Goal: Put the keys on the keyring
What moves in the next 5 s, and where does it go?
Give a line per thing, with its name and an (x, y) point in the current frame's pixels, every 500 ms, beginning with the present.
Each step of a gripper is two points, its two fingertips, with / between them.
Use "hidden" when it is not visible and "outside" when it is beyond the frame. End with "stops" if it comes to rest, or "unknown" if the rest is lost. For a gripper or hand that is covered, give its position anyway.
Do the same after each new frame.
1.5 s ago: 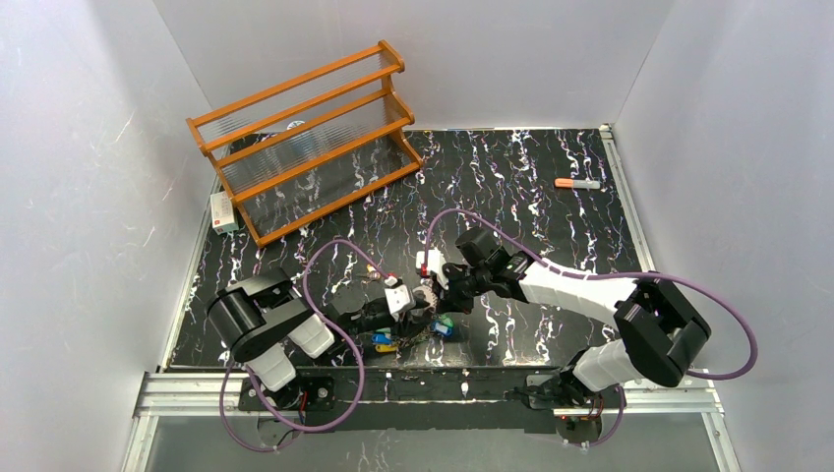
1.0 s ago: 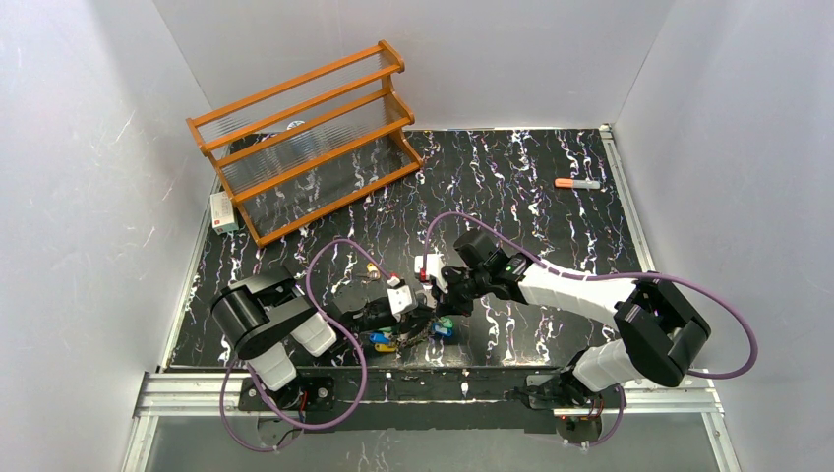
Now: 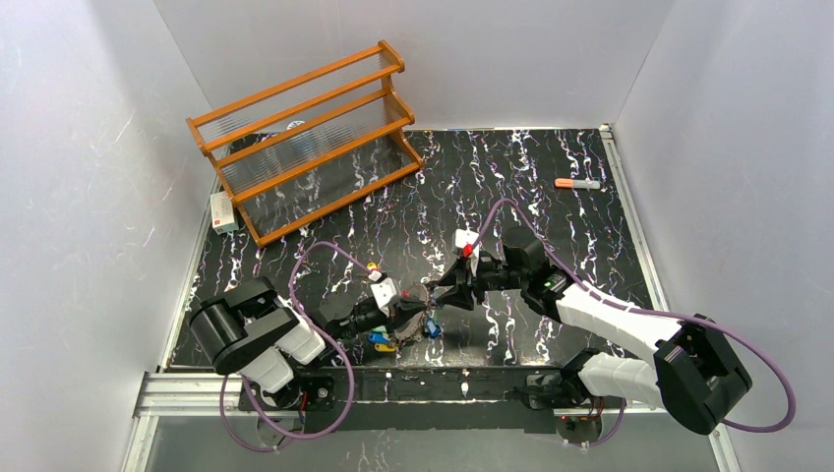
robot's right gripper: (435, 300)/(438, 283) (434, 306)/(435, 295) (430, 304)/(430, 304) (429, 299)/(429, 299) (430, 296)/(432, 276) (427, 300)/(428, 291) (426, 299)/(426, 299) (428, 303)/(430, 288) (427, 302)/(427, 296) (424, 308)/(423, 296) (421, 301)/(421, 301)

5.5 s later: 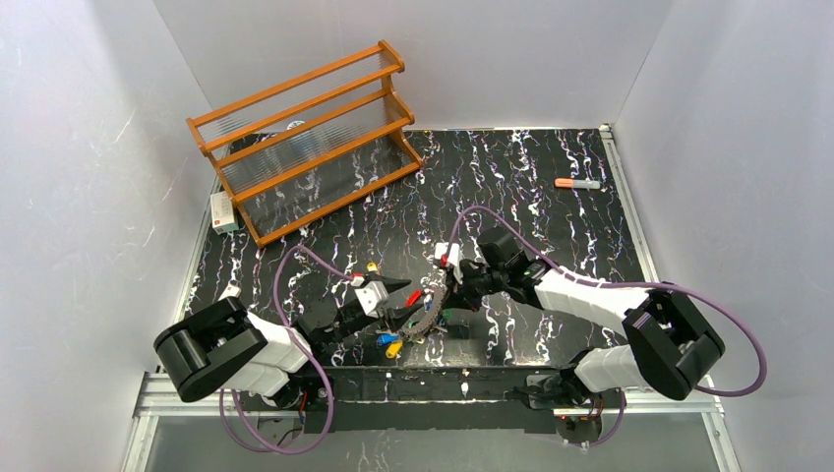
robot's left gripper: (413, 284)/(423, 301) (427, 298)/(431, 309) (437, 306)/(438, 310) (440, 311)/(440, 312) (441, 311)/(441, 311) (437, 299)/(437, 299) (425, 293)/(425, 293) stops
robot's right gripper: (441, 305)/(441, 305) (441, 311)/(441, 311) (438, 315)/(438, 315) (440, 315)/(440, 315) (441, 315)/(441, 315) (433, 301)/(437, 280) (438, 294)/(439, 279) (432, 295)/(432, 287) stops

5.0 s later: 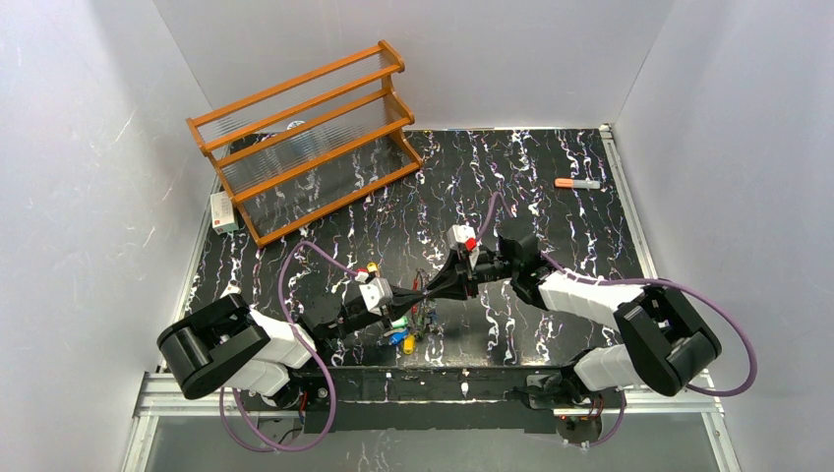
robot's left gripper: (425, 294)/(425, 294) (425, 294)/(425, 294) (413, 277)/(425, 297) (416, 289)/(423, 307) (429, 309)/(430, 316) (432, 313)/(432, 313) (422, 307)/(422, 307) (420, 299)/(420, 299) stops
robot's right gripper: (427, 295)/(426, 287) (426, 296)/(426, 296) (431, 297)/(431, 297) (438, 313)/(438, 313) (435, 315)/(435, 315) (434, 316)/(434, 316) (432, 312)/(434, 292) (430, 299)/(430, 290) (427, 300)/(427, 298) stops

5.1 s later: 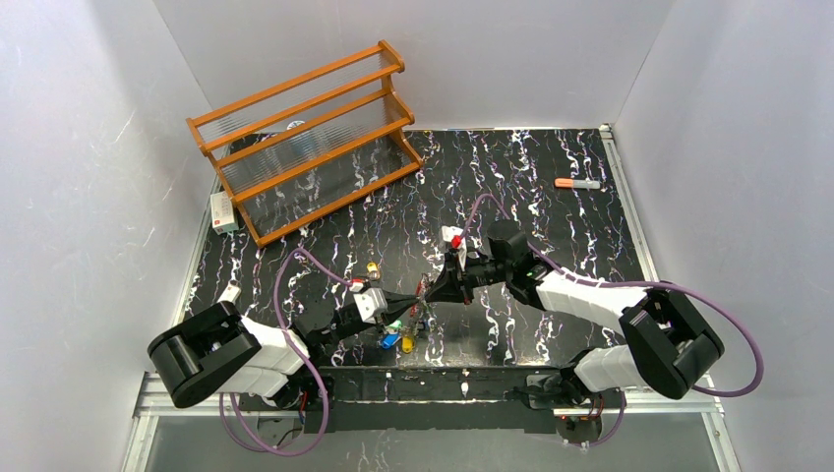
robot's left gripper: (419, 298)/(419, 298) (419, 299)/(419, 299) (419, 300)/(419, 300) (419, 299)/(419, 299) (418, 297)/(418, 297) (418, 296)/(418, 296) (430, 309)/(430, 309) (426, 285)/(437, 312) (393, 275)/(418, 295) (385, 298)/(402, 304) (402, 285)/(409, 289)
robot's right gripper: (425, 297)/(425, 297) (427, 298)/(427, 298) (420, 303)/(420, 303) (416, 305)/(417, 300) (426, 299)/(428, 283) (426, 304)/(429, 285) (433, 297)/(446, 267) (445, 276)/(472, 260) (443, 296)/(466, 286) (432, 319)/(444, 314) (427, 326)/(433, 324)

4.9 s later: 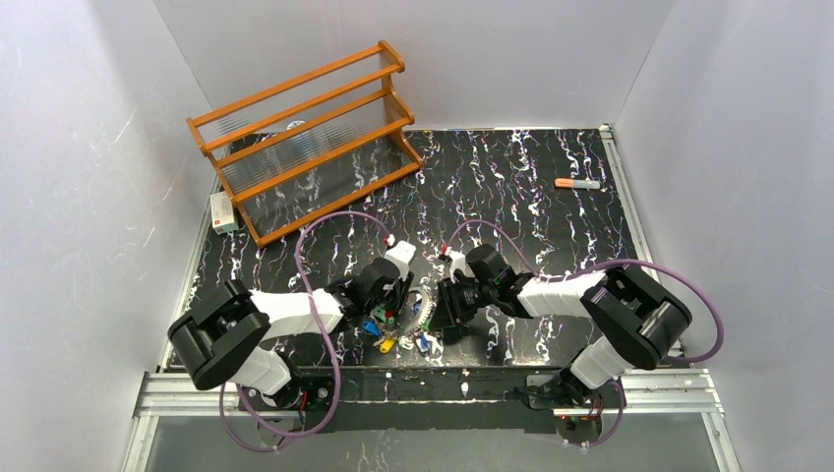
robot's left gripper: (399, 289)/(407, 292) (395, 278)/(410, 286) (380, 286)/(399, 295) (387, 292)/(403, 301) stops
robot's right gripper: (428, 327)/(435, 324) (425, 313)/(440, 305) (435, 297)/(450, 288) (436, 306)/(440, 304) (434, 308)/(439, 308) (431, 305)/(435, 305) (426, 297)/(430, 296) (432, 301)/(435, 300) (443, 300)/(449, 292) (443, 312)/(445, 300) (436, 320)/(437, 312)

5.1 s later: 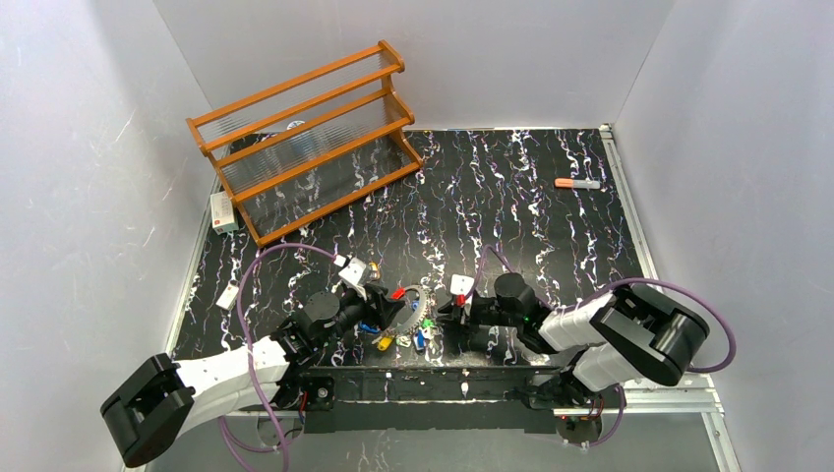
robot's left gripper: (390, 290)/(403, 299) (390, 290)/(403, 298) (390, 289)/(403, 298) (390, 289)/(403, 297) (390, 288)/(403, 296) (390, 287)/(403, 295) (389, 286)/(402, 296) (398, 287)/(409, 303) (404, 290)/(412, 309) (409, 295)/(413, 305) (413, 299)/(417, 307)
robot's right gripper: (436, 318)/(437, 311) (436, 315)/(437, 310) (432, 311)/(433, 306) (430, 308)/(431, 303) (428, 304)/(430, 298) (427, 302)/(427, 302) (427, 295)/(427, 295) (422, 300)/(422, 300) stops

